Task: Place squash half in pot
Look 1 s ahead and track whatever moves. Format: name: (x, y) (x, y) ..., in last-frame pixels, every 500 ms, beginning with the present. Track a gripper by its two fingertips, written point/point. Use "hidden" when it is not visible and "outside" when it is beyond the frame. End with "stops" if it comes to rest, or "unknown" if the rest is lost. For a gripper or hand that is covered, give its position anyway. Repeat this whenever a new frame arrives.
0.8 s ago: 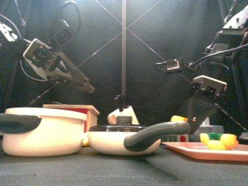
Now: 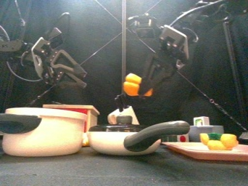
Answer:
yellow-orange squash half: (137, 86) (79, 81) (60, 92)
left gripper: (86, 75)/(85, 86) (76, 74)/(76, 87) (75, 74)/(74, 87)
right gripper: (141, 95)/(143, 97) (80, 92)/(87, 96) (60, 105)/(69, 108)

